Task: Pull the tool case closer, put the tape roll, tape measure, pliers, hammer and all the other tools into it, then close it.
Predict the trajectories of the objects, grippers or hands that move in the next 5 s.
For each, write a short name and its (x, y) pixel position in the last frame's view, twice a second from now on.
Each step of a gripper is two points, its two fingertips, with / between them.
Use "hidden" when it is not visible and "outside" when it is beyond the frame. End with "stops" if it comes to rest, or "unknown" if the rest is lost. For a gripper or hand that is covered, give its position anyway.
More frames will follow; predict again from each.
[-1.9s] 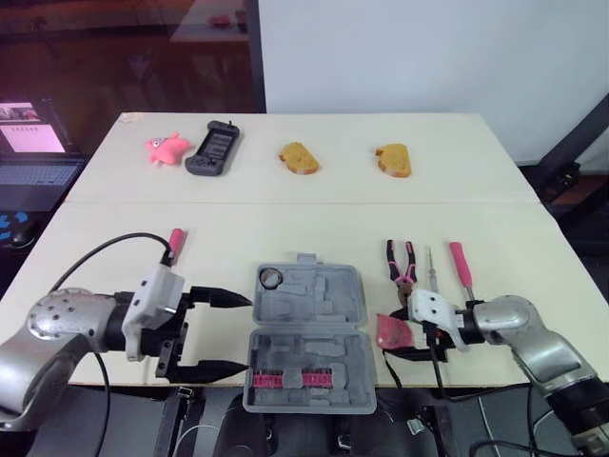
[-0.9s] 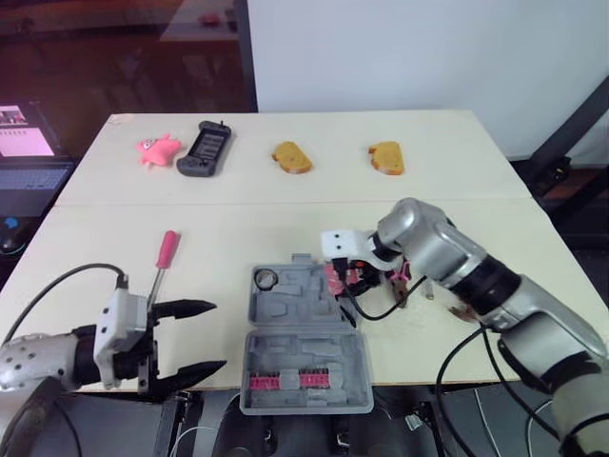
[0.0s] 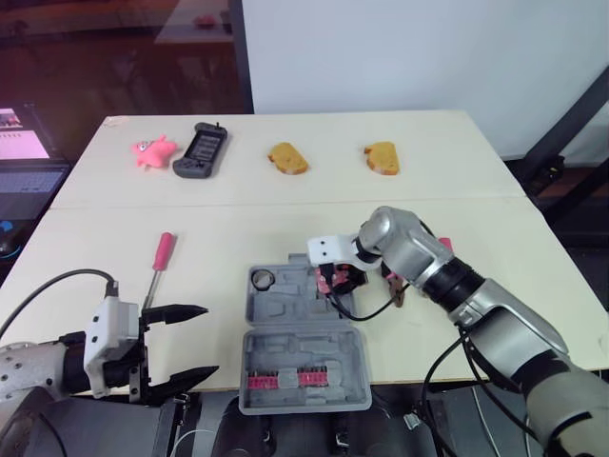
left gripper: (209, 310)/(220, 367) (209, 310)/(220, 367) (212, 310)/(222, 366) (215, 308)/(224, 364) (217, 307)/(226, 362) (216, 308)/(224, 363) (216, 309)/(224, 364) (217, 308)/(225, 364) (220, 307)/(229, 363) (223, 307)/(232, 362) (224, 305)/(233, 359)
right gripper: (331, 268)/(328, 295) (329, 270)/(326, 299) (330, 263)/(328, 291) (331, 256)/(329, 288) (332, 259)/(328, 296) (329, 270)/(323, 302) (329, 269)/(323, 299) (329, 267)/(324, 296) (329, 263)/(326, 296) (335, 248)/(336, 288) (326, 248)/(325, 272)

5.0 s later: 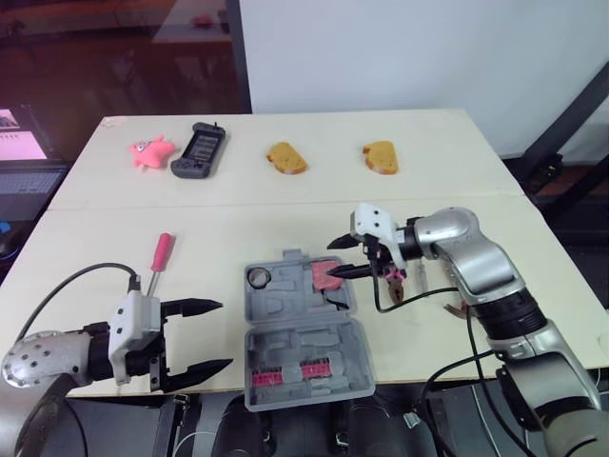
left gripper: (224, 305)/(233, 359) (224, 304)/(235, 357) (223, 306)/(234, 360) (216, 299)/(229, 349) (171, 293)/(190, 332) (80, 308)/(110, 333) (72, 293)/(103, 315) (197, 234)/(207, 274) (262, 236)/(259, 286) (272, 246)/(269, 297) (250, 256)/(256, 305)
right gripper: (326, 248)/(325, 272) (332, 256)/(333, 267) (328, 266)/(328, 274) (326, 265)/(325, 275) (391, 242)/(380, 272) (510, 261)/(481, 282) (521, 260)/(489, 278) (441, 215)/(411, 245) (437, 262)/(402, 284) (435, 286)/(396, 299) (425, 280)/(390, 288)

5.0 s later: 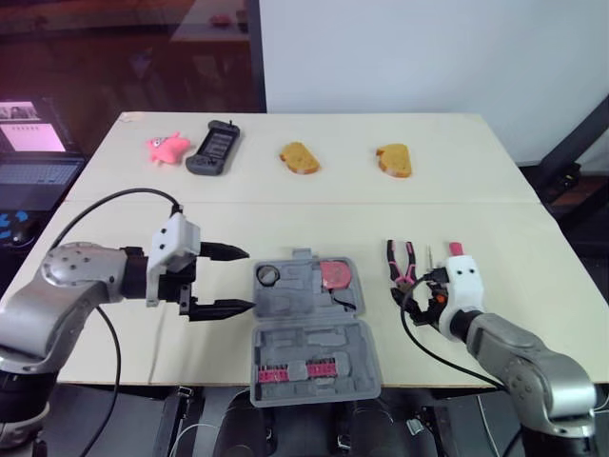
pink and black pliers: (402, 272) (401, 272) (396, 271) (396, 272) (396, 270) (401, 262) (395, 268) (383, 263) (367, 251) (352, 239) (320, 269)
left gripper: (250, 256)/(256, 305) (246, 257)/(254, 308) (245, 259)/(254, 309) (248, 256)/(256, 307) (250, 252)/(258, 303) (248, 256)/(257, 306) (247, 257)/(256, 306) (235, 262)/(245, 309) (216, 269)/(229, 314) (197, 277)/(212, 320) (187, 295)/(207, 338)
right gripper: (425, 280)/(390, 288) (415, 275)/(379, 288) (408, 284)/(394, 289) (414, 280)/(379, 292) (411, 286)/(397, 293) (416, 276)/(402, 284) (414, 277)/(387, 289) (406, 268)/(379, 281) (392, 250)/(377, 265) (379, 233)/(375, 248) (344, 259)/(342, 274)

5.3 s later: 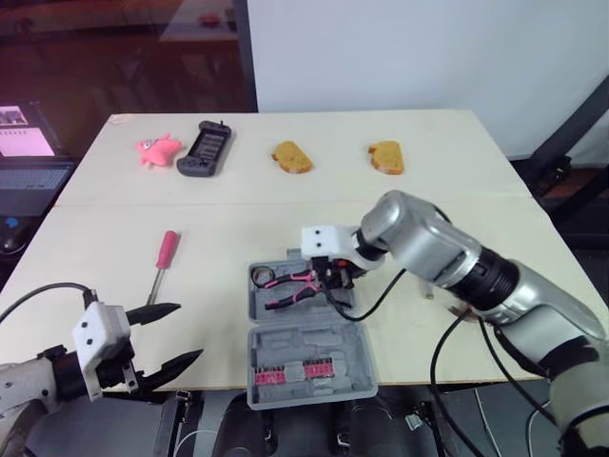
pink and black pliers: (301, 288) (289, 300) stops
left gripper: (182, 306)/(204, 349) (180, 305)/(203, 348) (180, 302)/(202, 346) (183, 300)/(204, 344) (197, 300)/(218, 343) (206, 299)/(227, 340) (196, 299)/(217, 338) (187, 299)/(207, 336) (192, 312)/(203, 335) (218, 329)/(218, 332) (244, 323)/(245, 326)
right gripper: (324, 274)/(322, 289) (313, 288)/(311, 305) (309, 282)/(306, 304) (302, 274)/(298, 299) (284, 264)/(282, 279) (287, 276)/(287, 281) (292, 260)/(292, 265) (297, 245)/(297, 249) (331, 265)/(331, 269) (372, 310)/(372, 314) (355, 312)/(355, 316)

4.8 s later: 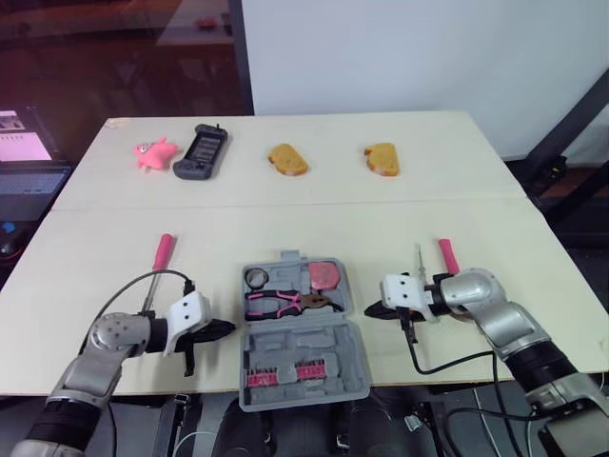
grey tool case: (301, 332) (304, 326) (304, 312) (304, 300) (304, 294) (304, 298) stops
pink tape measure: (324, 275) (328, 272) (328, 262) (329, 254) (329, 250) (329, 253) stops
pink and black pliers: (286, 304) (290, 299) (291, 287) (292, 277) stops
black tape roll: (256, 278) (261, 273) (262, 262) (264, 252) (265, 247) (266, 251) stops
left gripper: (235, 325)/(236, 328) (253, 318)/(253, 321) (255, 305)/(255, 308) (256, 292)/(256, 295) (258, 287)/(258, 289) (257, 290)/(257, 292) (244, 284)/(249, 292) (161, 267)/(188, 295) (58, 302)/(98, 316) (139, 272)/(162, 299) (219, 243)/(225, 282)
right gripper: (364, 310)/(364, 314) (346, 312)/(346, 315) (344, 301)/(344, 304) (343, 291)/(343, 294) (343, 286)/(343, 288) (343, 289)/(343, 292) (351, 284)/(349, 293) (406, 262)/(392, 296) (498, 273)/(469, 292) (481, 278)/(448, 297) (464, 282)/(426, 303)

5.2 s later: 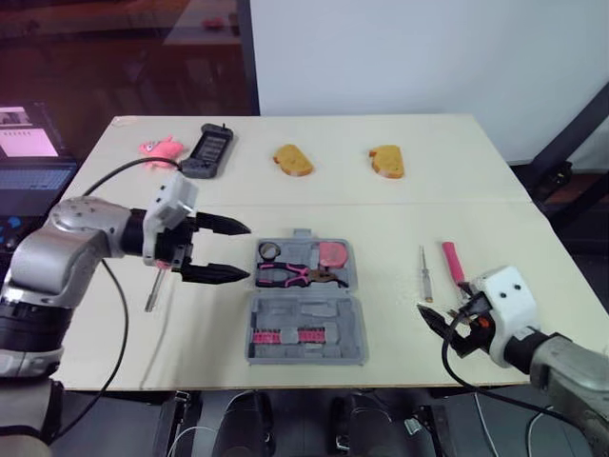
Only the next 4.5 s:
thin clear tester screwdriver: (425, 275) (424, 274) (423, 274) (421, 276) (419, 289) (395, 294) (383, 292) stops
left gripper: (251, 231)/(250, 275) (260, 257)/(259, 309) (245, 276)/(255, 323) (238, 290)/(250, 336) (238, 289)/(250, 334) (241, 294)/(252, 340) (235, 283)/(246, 330) (222, 280)/(238, 325) (212, 285)/(234, 328) (210, 281)/(233, 324)
right gripper: (458, 284)/(417, 305) (443, 264)/(426, 274) (418, 262)/(413, 266) (416, 268)/(412, 274) (414, 278)/(411, 285) (386, 285)/(383, 290) (401, 248)/(395, 252) (392, 244)/(406, 270) (372, 267)/(403, 297) (372, 280)/(391, 293)

